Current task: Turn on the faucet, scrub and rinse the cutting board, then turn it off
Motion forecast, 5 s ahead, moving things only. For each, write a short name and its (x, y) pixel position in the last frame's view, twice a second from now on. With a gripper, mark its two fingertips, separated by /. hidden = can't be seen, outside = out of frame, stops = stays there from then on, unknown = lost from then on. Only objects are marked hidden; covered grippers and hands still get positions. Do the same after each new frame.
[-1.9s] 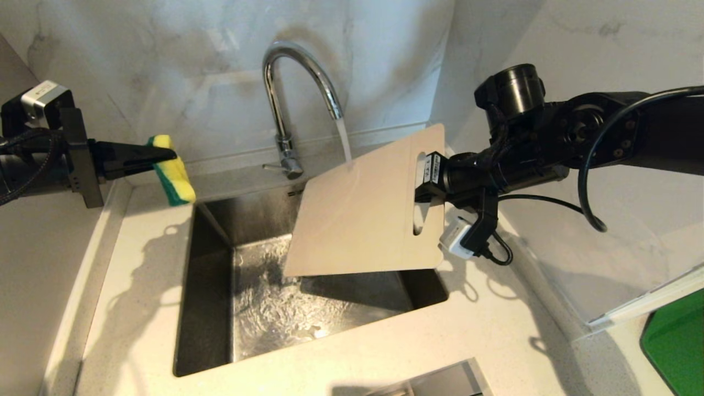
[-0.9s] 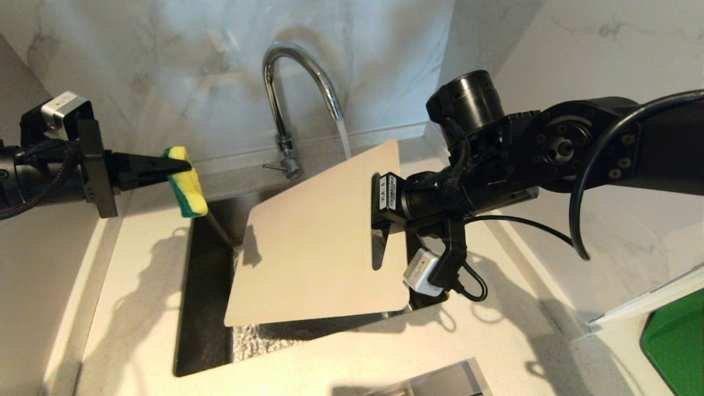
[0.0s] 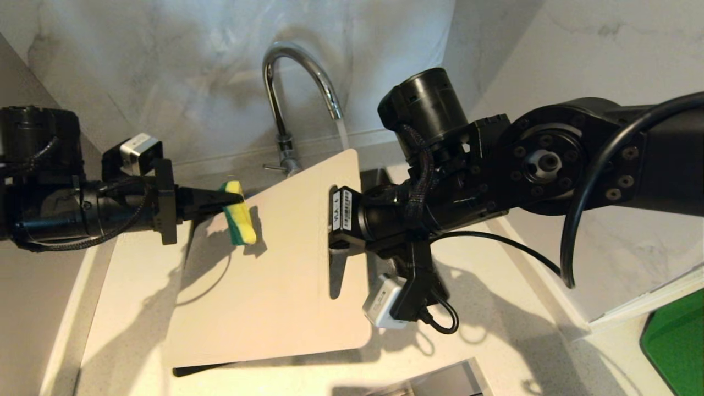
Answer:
beige cutting board: (279, 265) (283, 265) (287, 264) (295, 253) (309, 240) (313, 236) (303, 239) (285, 245) (274, 247) stops
yellow and green sponge: (238, 213) (246, 224) (255, 235) (250, 239) (247, 248) (239, 252) (229, 235) (233, 182) (254, 143) (276, 162) (266, 181)
robot's left gripper: (236, 204)/(236, 203) (251, 223)/(251, 222) (252, 233)/(253, 232) (242, 235)/(243, 234) (243, 251)/(244, 250) (239, 256)/(239, 256) (229, 230)/(229, 229) (230, 172)/(230, 171) (256, 118)/(256, 117) (279, 158)/(280, 157) (267, 170)/(267, 169)
robot's right gripper: (332, 244)/(327, 242) (329, 245)/(324, 244) (331, 241)/(326, 239) (341, 230)/(336, 228) (353, 217)/(349, 215) (361, 209)/(357, 207) (362, 220)/(357, 217) (350, 219)/(346, 217) (345, 222)/(341, 220) stops

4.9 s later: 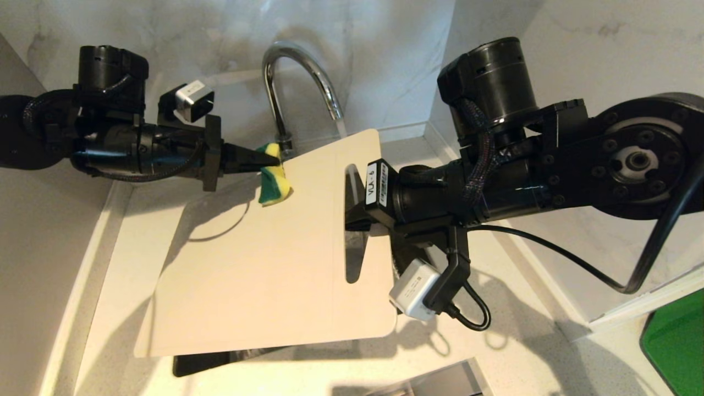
beige cutting board: (271, 248) (274, 247) (276, 246) (276, 242) (269, 240) (267, 238) (268, 233) (270, 228) (280, 231) (277, 229) (272, 227)
yellow and green sponge: (274, 176) (244, 196) (216, 216) (184, 222) (173, 209) (203, 161) (224, 215) (241, 266) (208, 283) (184, 277) (161, 269)
robot's left gripper: (274, 166)/(274, 166) (244, 191)/(244, 190) (215, 210)/(215, 209) (181, 220)/(181, 219) (173, 202)/(174, 201) (211, 146)/(211, 145) (258, 221)/(258, 221) (243, 254)/(244, 253) (211, 273)/(212, 272) (180, 280)/(180, 280) (154, 267)/(154, 267)
robot's right gripper: (344, 225)/(339, 222) (344, 224)/(339, 221) (344, 222)/(340, 220) (345, 218)/(341, 216) (346, 217)/(341, 215) (345, 216)/(341, 213) (343, 207)/(339, 203) (344, 208)/(339, 205) stops

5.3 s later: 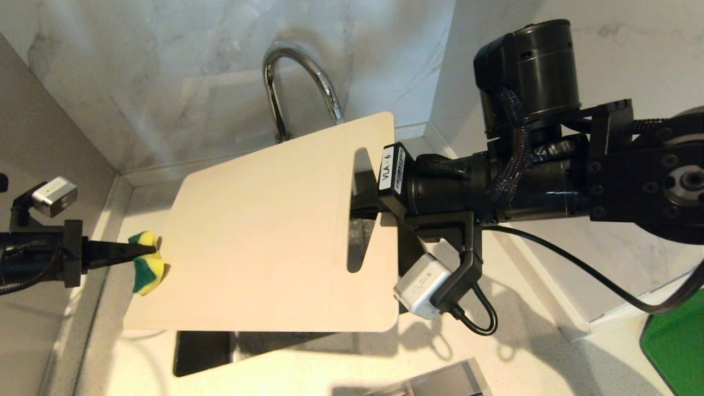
beige cutting board: (268, 225) (266, 224) (265, 223) (271, 223) (276, 223) (278, 223) (278, 223) (280, 226) (284, 232) (295, 250) (313, 273)
yellow and green sponge: (146, 263) (181, 205) (259, 243) (234, 262) (209, 282) (178, 294) (144, 301) (124, 267) (115, 206) (115, 173) (116, 169)
robot's left gripper: (149, 254)/(149, 253) (182, 190)/(182, 189) (266, 229)/(267, 229) (268, 271)/(269, 271) (224, 273)/(224, 273) (175, 291)/(175, 291) (143, 297)/(144, 297) (123, 272)/(123, 272) (113, 201)/(113, 200) (121, 157)/(121, 155) (114, 156)/(115, 155)
robot's right gripper: (348, 211)/(344, 208) (348, 210)/(344, 207) (348, 208)/(344, 205) (350, 205)/(346, 202) (350, 205)/(346, 201) (350, 206)/(346, 203) (351, 206)/(347, 202) (366, 198)/(362, 194) (375, 202)/(371, 199) (392, 238)/(389, 234) (409, 264)/(407, 259)

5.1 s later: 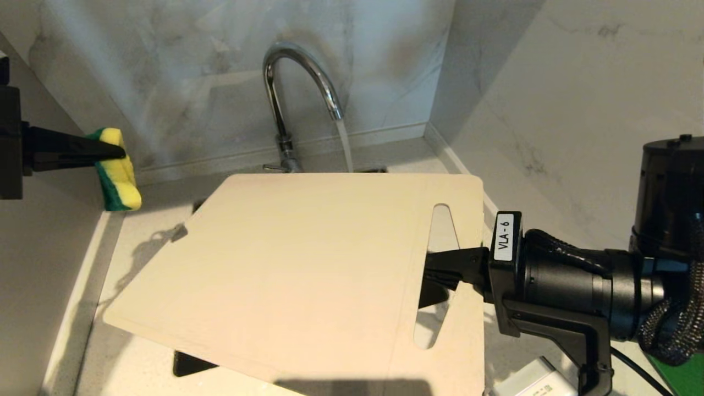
beige cutting board: (318, 279) (339, 278) (360, 277) (376, 277) (404, 283) (450, 291) (475, 300) (499, 309) (494, 315) (477, 318) (477, 323)
yellow and green sponge: (117, 169) (128, 177) (140, 185) (146, 192) (151, 197) (156, 200) (160, 202) (164, 203) (165, 205) (175, 206) (190, 207)
robot's left gripper: (117, 159)/(118, 158) (127, 165)/(128, 164) (141, 175)/(141, 174) (148, 183)/(148, 182) (152, 188)/(153, 187) (157, 191)/(158, 190) (160, 193)/(161, 192) (166, 194)/(167, 193) (167, 196)/(168, 195) (177, 195)/(178, 194) (192, 198)/(193, 197)
robot's right gripper: (413, 267)/(411, 262) (435, 281)/(433, 275) (451, 278)/(450, 272) (460, 292)/(460, 286) (477, 311)/(477, 305) (513, 312)/(513, 306) (545, 325)/(545, 319) (555, 360)/(554, 353) outside/(546, 391) outside outside

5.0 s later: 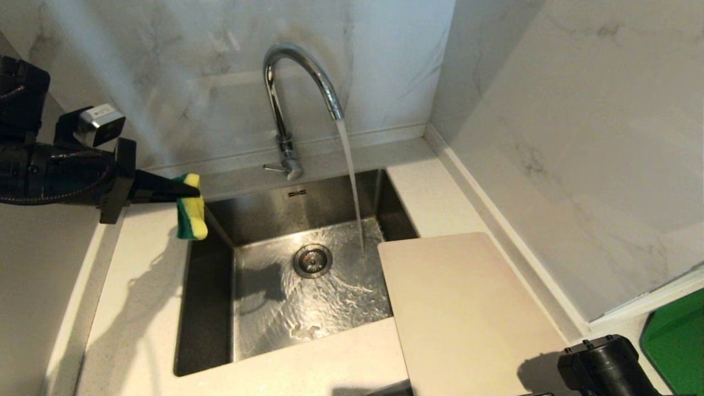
beige cutting board: (477, 323) (472, 316) (464, 308) (458, 307) (452, 306) (446, 305) stops
yellow and green sponge: (190, 207) (197, 201) (201, 204) (204, 204) (206, 205) (208, 206) (207, 203) (205, 201) (189, 191) (162, 187) (150, 185)
robot's left gripper: (192, 198)/(193, 197) (199, 191)/(200, 190) (203, 194)/(204, 193) (207, 197)/(207, 196) (209, 197)/(210, 197) (210, 196)/(211, 195) (209, 194)/(210, 193) (207, 191)/(207, 190) (192, 180)/(193, 179) (165, 177)/(166, 176) (153, 175)/(153, 173)
robot's right gripper: outside outside outside outside outside outside outside outside/(449, 395) outside/(449, 383) outside/(443, 365) (433, 345)/(437, 279)

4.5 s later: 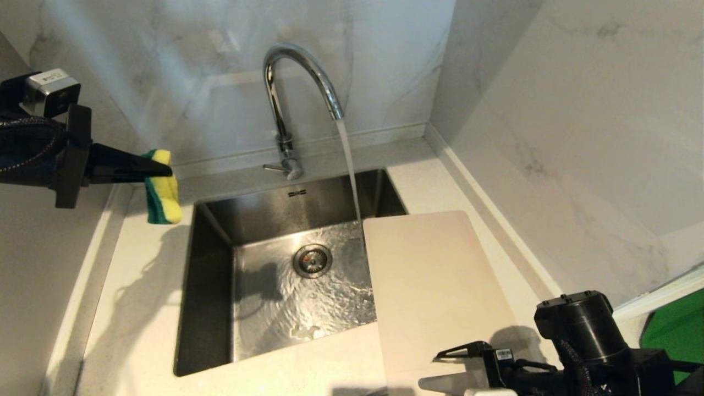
yellow and green sponge: (161, 187) (150, 185) (146, 183) (137, 182) (129, 182) (125, 182) (122, 183) (123, 188) (123, 190) (131, 194) (135, 198)
robot's left gripper: (164, 177)/(164, 176) (152, 175)/(153, 174) (151, 174)/(152, 173) (141, 169)/(141, 167) (134, 172)/(134, 170) (127, 169)/(128, 168) (127, 169)/(128, 168) (127, 177)/(128, 176) (126, 177)/(127, 176) (134, 183)/(135, 182) (142, 187)/(142, 186)
robot's right gripper: outside/(442, 361) (431, 333)/(436, 272) (435, 152)/(435, 151) outside outside outside outside outside outside outside outside

